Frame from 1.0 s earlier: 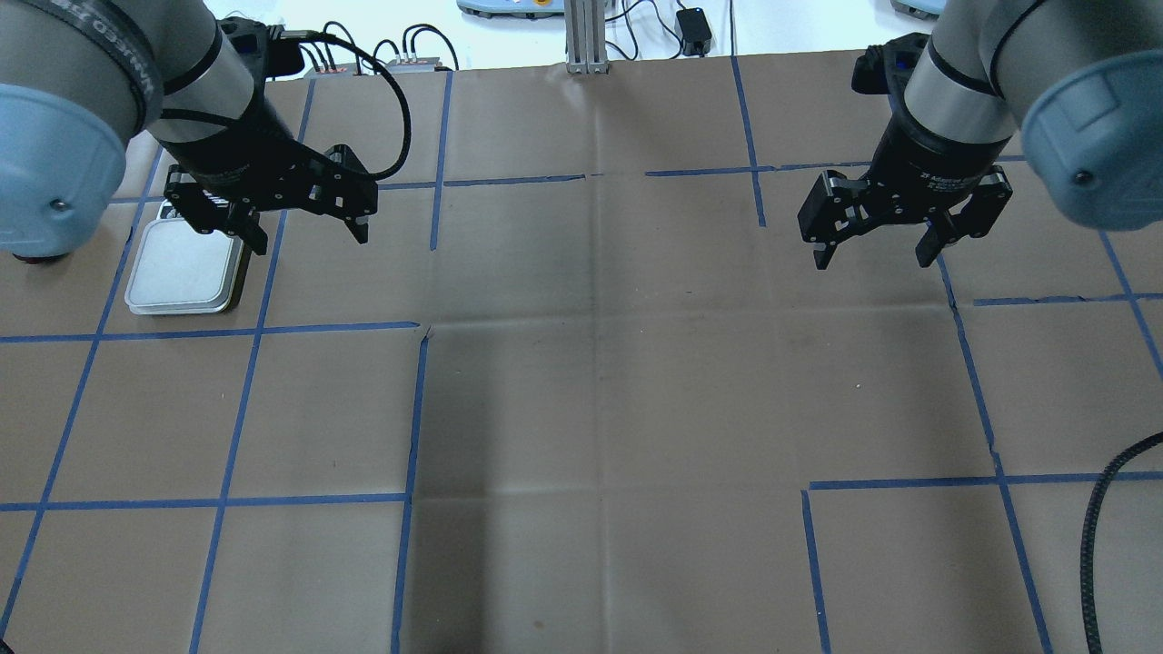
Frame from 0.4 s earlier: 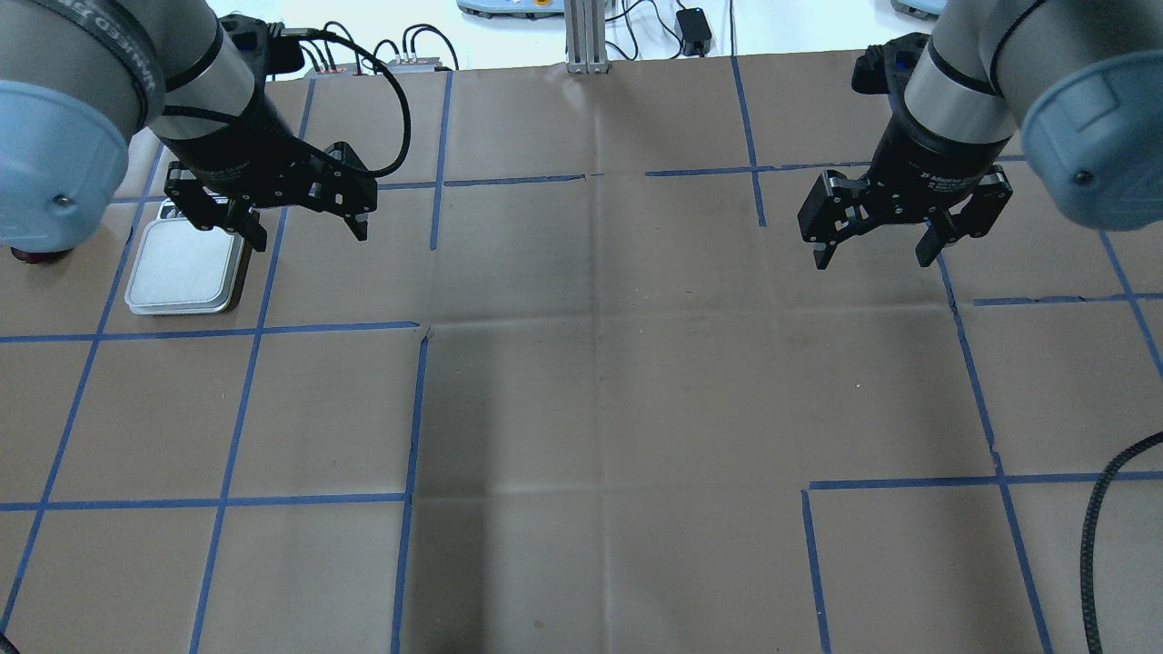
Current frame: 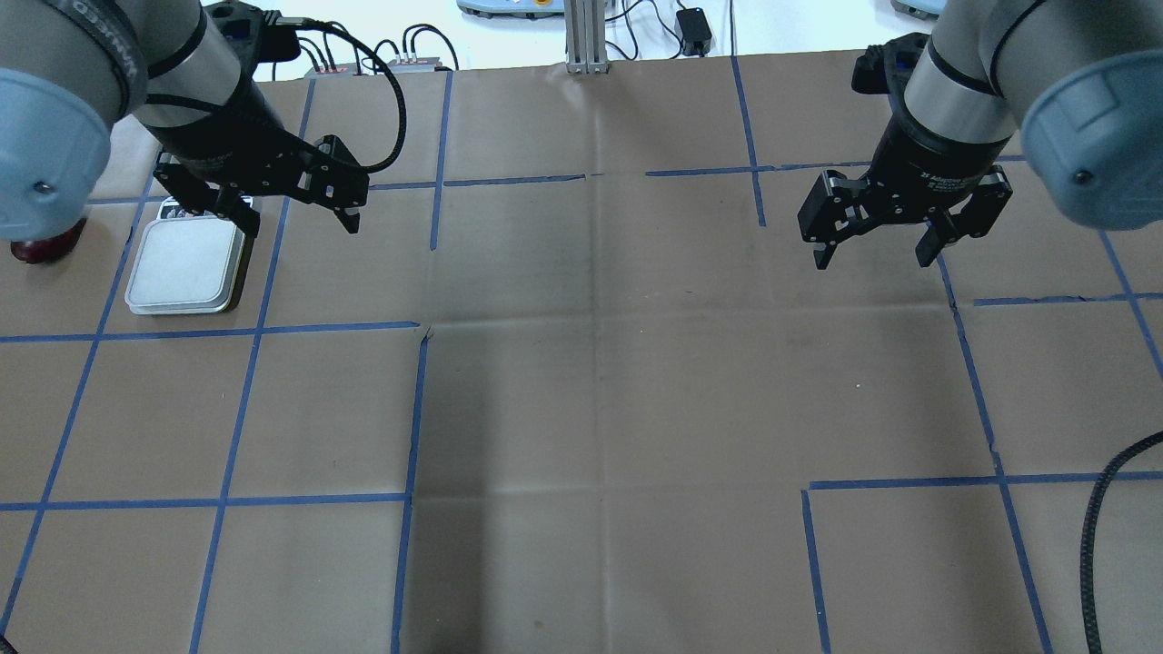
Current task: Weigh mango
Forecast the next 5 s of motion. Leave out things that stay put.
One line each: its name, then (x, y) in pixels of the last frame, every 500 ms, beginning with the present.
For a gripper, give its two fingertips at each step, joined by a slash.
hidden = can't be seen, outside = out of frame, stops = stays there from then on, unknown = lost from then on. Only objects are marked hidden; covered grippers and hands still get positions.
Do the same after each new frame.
red-yellow mango: (47, 227) (47, 227) (47, 227) (47, 227) (47, 227) (47, 227) (39, 222) (23, 212) (20, 203) (86, 202) (154, 224)
robot's left gripper: (261, 232)/(352, 227) (95, 214)/(179, 211) outside/(18, 180) outside outside outside/(37, 229) (22, 236)/(68, 239) (33, 238)/(65, 240) outside/(29, 220) (54, 217)/(92, 211) (150, 242)/(188, 237)

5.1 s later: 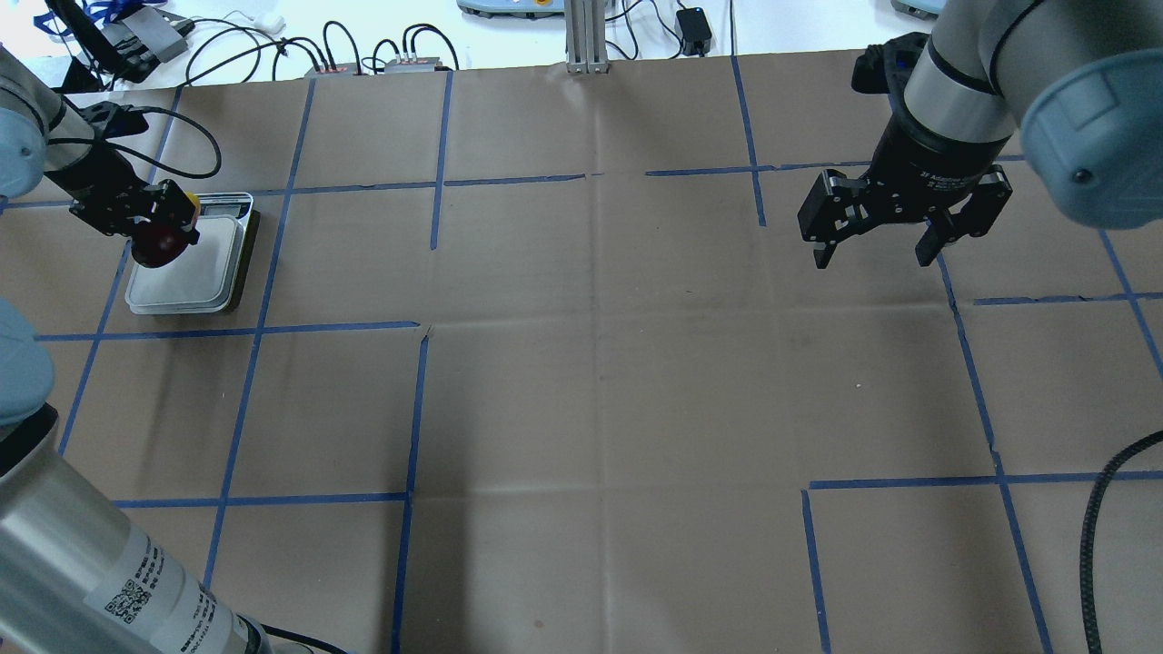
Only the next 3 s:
robot's left gripper: (156, 247)/(194, 242) (166, 256)/(207, 250) (113, 224)/(174, 218) (88, 208)/(163, 194) (196, 213)/(280, 192) (255, 240)/(344, 220) (276, 248)/(366, 231)

